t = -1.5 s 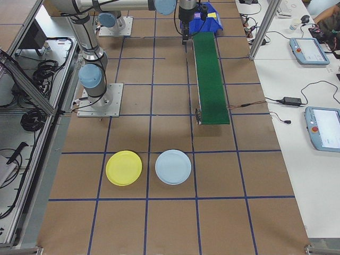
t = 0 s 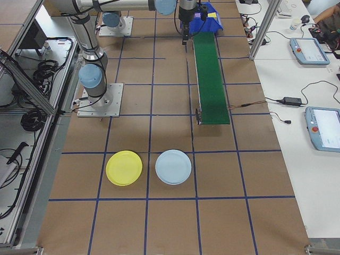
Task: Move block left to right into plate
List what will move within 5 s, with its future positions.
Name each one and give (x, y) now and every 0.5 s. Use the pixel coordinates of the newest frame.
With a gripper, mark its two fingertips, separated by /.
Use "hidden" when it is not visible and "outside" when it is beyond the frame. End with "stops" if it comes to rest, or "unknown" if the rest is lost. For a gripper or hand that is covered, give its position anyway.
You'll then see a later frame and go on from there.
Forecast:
yellow block: (211, 16) (211, 16) (211, 16) (212, 16) (212, 14) (211, 5) (206, 24) (204, 34) (205, 38) (206, 41) hidden
left gripper: (184, 45)/(184, 40) (184, 45)/(184, 40) (184, 45)/(184, 40) (184, 45)/(184, 40) (184, 45)/(184, 40) (184, 45)/(184, 40) (184, 45)/(184, 41) (186, 50)/(186, 45) (189, 58)/(189, 52) (192, 67)/(192, 60) (201, 83)/(200, 76)
right gripper: outside outside (213, 15)/(213, 10) (215, 17)/(213, 12) (215, 17)/(214, 11) (213, 7)/(212, 3) (208, 27)/(207, 22) outside outside outside outside

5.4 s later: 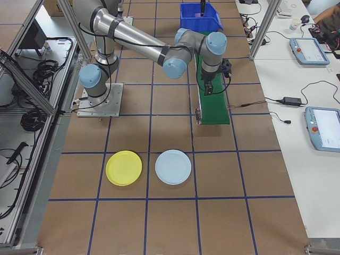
yellow block: hidden hidden hidden hidden hidden hidden hidden hidden (211, 80) (212, 83) (212, 88)
purple block: (198, 16) (200, 15) (201, 14) (203, 12) (203, 19) (204, 27) (204, 34) (204, 37) (205, 40) (205, 43) (206, 47)
left gripper: (207, 96)/(207, 88) (208, 97)/(207, 89) (209, 98)/(208, 90) (209, 99)/(209, 91) (209, 99)/(209, 91) (209, 99)/(209, 91) (209, 99)/(209, 91) (210, 101)/(210, 92) stops
right gripper: (202, 16)/(201, 11) (202, 16)/(202, 11) (203, 16)/(203, 10) (203, 15)/(203, 10) (203, 22)/(203, 17) (203, 28)/(203, 23) (203, 32)/(203, 27) outside outside outside outside

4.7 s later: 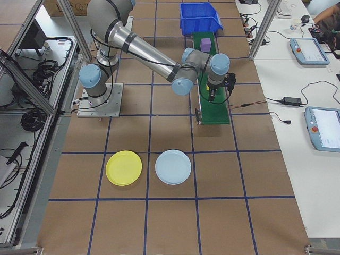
yellow block: (212, 85) (213, 89) (213, 93) (214, 97) (214, 101) (212, 105) (194, 119) (158, 144) (135, 157) (125, 161) (125, 161)
purple block: (206, 45) (206, 48) (207, 51) (207, 55) (208, 58) (208, 62) (209, 65) (209, 69) (210, 73) (210, 77) (211, 80)
left gripper: (211, 102)/(211, 94) (212, 103)/(212, 94) (212, 104)/(212, 95) (214, 107)/(214, 97) (215, 109)/(214, 100) (214, 111)/(212, 102) (196, 124)/(195, 116) (157, 150)/(160, 141) (132, 165)/(137, 155) (121, 172)/(127, 161) (127, 172)/(132, 161)

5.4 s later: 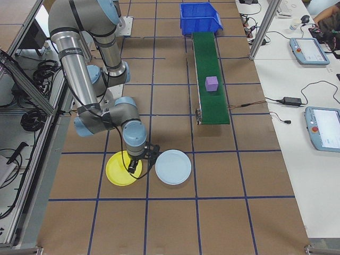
purple block: (211, 83) hidden hidden hidden hidden hidden (206, 118) (189, 136) (171, 154) (165, 162) (164, 165)
left gripper: (131, 173)/(135, 161) (163, 151)/(166, 141) (195, 129)/(196, 120) (212, 119)/(211, 109) (214, 118)/(213, 108) (217, 117)/(214, 106) (209, 125)/(207, 114) (191, 143)/(189, 133) (173, 160)/(172, 151) (170, 168)/(170, 158) (174, 153)/(173, 143)

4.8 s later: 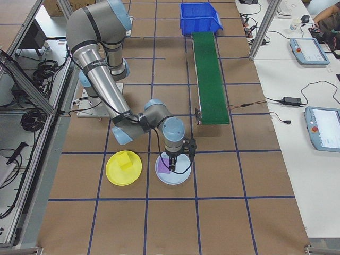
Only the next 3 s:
left gripper: (172, 171)/(172, 159) (177, 121)/(177, 112) (182, 71)/(182, 65) (185, 43)/(185, 38) (185, 39)/(185, 35) stops

